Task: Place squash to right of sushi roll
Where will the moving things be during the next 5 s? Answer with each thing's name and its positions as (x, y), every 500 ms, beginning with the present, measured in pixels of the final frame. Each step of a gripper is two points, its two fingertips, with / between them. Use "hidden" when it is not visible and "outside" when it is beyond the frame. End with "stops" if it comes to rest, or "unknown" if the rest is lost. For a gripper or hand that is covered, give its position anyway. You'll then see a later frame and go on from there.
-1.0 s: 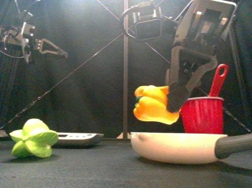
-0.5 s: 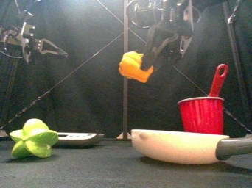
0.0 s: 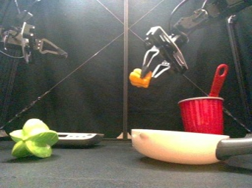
yellow-orange toy squash: (140, 78) (159, 95) (170, 102) (174, 113) (178, 126) (180, 136) (180, 136) (180, 136) (180, 136) (179, 136) (175, 136)
right gripper: (142, 78)/(152, 77) (159, 95)/(167, 94) (168, 102)/(177, 101) (170, 108)/(181, 107) (171, 115)/(183, 114) (171, 121)/(185, 120) (169, 126)/(188, 125) (171, 135)/(186, 132) (172, 139)/(184, 136) (171, 139)/(183, 137) (168, 139)/(182, 138)

